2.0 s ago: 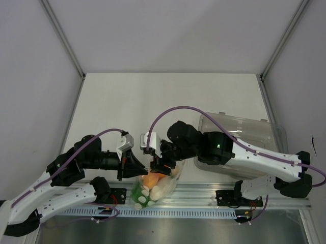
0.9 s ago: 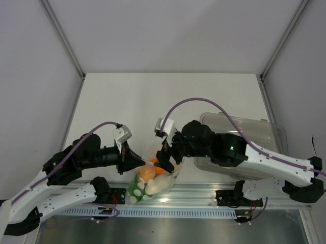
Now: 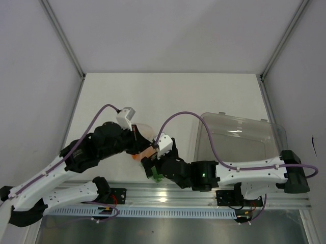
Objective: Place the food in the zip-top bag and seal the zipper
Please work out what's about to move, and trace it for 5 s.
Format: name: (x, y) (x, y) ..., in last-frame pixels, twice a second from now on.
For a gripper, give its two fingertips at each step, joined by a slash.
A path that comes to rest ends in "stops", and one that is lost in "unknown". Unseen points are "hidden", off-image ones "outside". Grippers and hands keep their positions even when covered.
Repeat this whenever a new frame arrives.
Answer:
clear zip-top bag with food: (149, 154) (156, 153) (157, 153) (159, 155) (162, 155) (163, 162) (164, 172) (164, 176) (164, 176) (164, 177) (162, 177)
robot's left gripper: (150, 143)/(151, 143) (162, 147)/(162, 148) (165, 149)/(165, 149) (166, 150)/(167, 150) (156, 147)/(166, 147) (137, 131)/(149, 143) (161, 143)/(167, 162) (169, 155)/(170, 172) (168, 167)/(168, 169) (165, 167)/(165, 167) (165, 167)/(165, 168)
robot's right gripper: (142, 161)/(159, 148) (152, 159)/(170, 150) (151, 156)/(167, 148) (160, 152)/(163, 150) (164, 148)/(164, 148) (167, 152)/(167, 152) (168, 163)/(168, 163) (169, 167)/(169, 167) (171, 168)/(171, 168) (171, 169)/(172, 163) (167, 167)/(167, 167)

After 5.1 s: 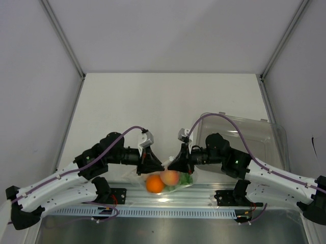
robot's left gripper: (164, 167)/(165, 169) (165, 154)/(168, 167) (171, 151)/(173, 163) (172, 153)/(175, 163) (173, 158)/(173, 159) (171, 155)/(173, 161) (171, 154)/(173, 159) (170, 155)/(171, 159) (169, 154)/(172, 162) (170, 157)/(171, 160) (170, 157)/(170, 158)

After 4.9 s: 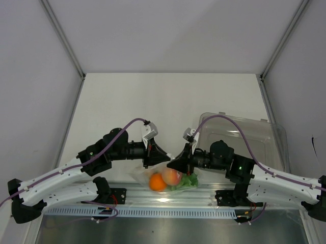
clear zip-top bag with food: (165, 176) (173, 175) (176, 174) (173, 174) (171, 173) (170, 174) (170, 175) (170, 175) (173, 169) (176, 164) (172, 163)
robot's left gripper: (170, 157)/(170, 158) (168, 158)/(168, 158) (165, 161)/(165, 162) (161, 163)/(161, 164) (157, 167)/(158, 168) (157, 168)/(157, 168) (158, 169)/(158, 169) (158, 169)/(158, 170) (159, 166)/(159, 166) (154, 160)/(155, 161) (144, 155)/(144, 156)
robot's right gripper: (167, 165)/(167, 165) (170, 161)/(170, 161) (173, 160)/(173, 160) (187, 156)/(187, 156) (200, 149)/(200, 149) (164, 160)/(173, 143) (163, 173)/(168, 158) (164, 169)/(167, 160) (172, 158)/(172, 158) (192, 152)/(192, 152) (189, 151)/(189, 151)

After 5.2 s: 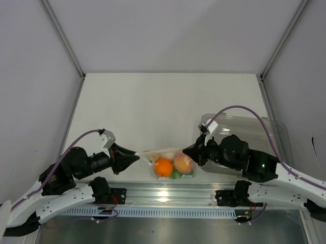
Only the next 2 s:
clear zip-top bag with food: (170, 163) (153, 151) (153, 118) (162, 113) (161, 113)
robot's left gripper: (138, 153)/(139, 156) (118, 144)/(127, 160) (122, 149)/(128, 164) (124, 153)/(130, 167) (135, 155)/(142, 167)
robot's right gripper: (183, 150)/(183, 150) (154, 139)/(154, 139) (165, 104)/(165, 104) (167, 107)/(179, 109) (181, 104)/(199, 103)

